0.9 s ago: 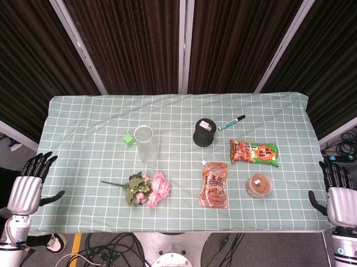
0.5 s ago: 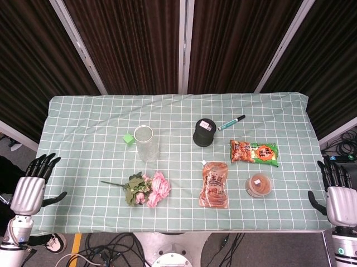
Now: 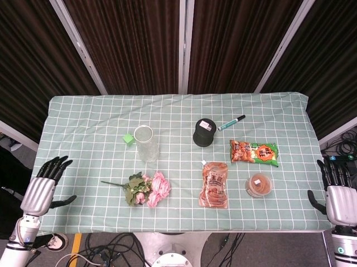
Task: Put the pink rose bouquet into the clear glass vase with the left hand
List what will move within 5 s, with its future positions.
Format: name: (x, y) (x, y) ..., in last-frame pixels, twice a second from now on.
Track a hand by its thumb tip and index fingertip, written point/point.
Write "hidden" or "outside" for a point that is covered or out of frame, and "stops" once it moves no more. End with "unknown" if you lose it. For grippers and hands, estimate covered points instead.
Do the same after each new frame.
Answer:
pink rose bouquet: (144, 189) (144, 189) (144, 189) (144, 189) (144, 189) (144, 189) (144, 189) (142, 192) (136, 193) (106, 172) (79, 139)
left robot hand: (76, 196)/(72, 161) (104, 201)/(108, 164) (128, 207)/(138, 171) (143, 208)/(157, 174) (148, 208)/(164, 175) (150, 206)/(166, 174) (151, 207)/(168, 176) (148, 206)/(166, 179) (143, 201)/(156, 181) (111, 180)/(123, 157) (84, 151)/(89, 121)
right robot hand: (309, 191)/(318, 160) (308, 189)/(317, 159) (311, 188)/(321, 157) (315, 188)/(325, 157) (318, 189)/(329, 159) (320, 190)/(331, 160) (321, 190)/(333, 160) (321, 191)/(334, 160) (322, 190)/(335, 160) (320, 189)/(332, 159) (320, 188)/(331, 159)

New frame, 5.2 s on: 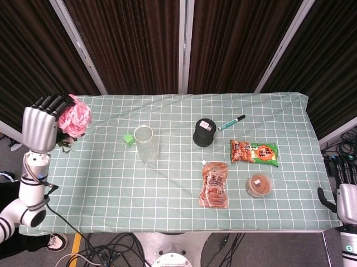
pink rose bouquet: (69, 122) (63, 106) (74, 87) (114, 93) (132, 98) (139, 110) (144, 117) (147, 119) stops
left robot hand: (74, 137)/(75, 103) (74, 116)/(54, 79) (87, 83)/(56, 54) (126, 91)/(103, 61) (144, 95)/(120, 67) (151, 107)/(132, 80) (154, 118)/(138, 86) (143, 119)/(117, 83) (104, 128)/(79, 94) (70, 163)/(56, 130) (61, 201)/(59, 170)
right robot hand: (320, 188)/(331, 159) (321, 187)/(333, 158) (320, 188)/(332, 159) (324, 188)/(337, 159) (327, 189)/(341, 161) (327, 190)/(341, 161) (326, 190)/(340, 161) (325, 190)/(339, 161) (319, 189)/(331, 160) (309, 191)/(318, 161) (301, 193)/(308, 164)

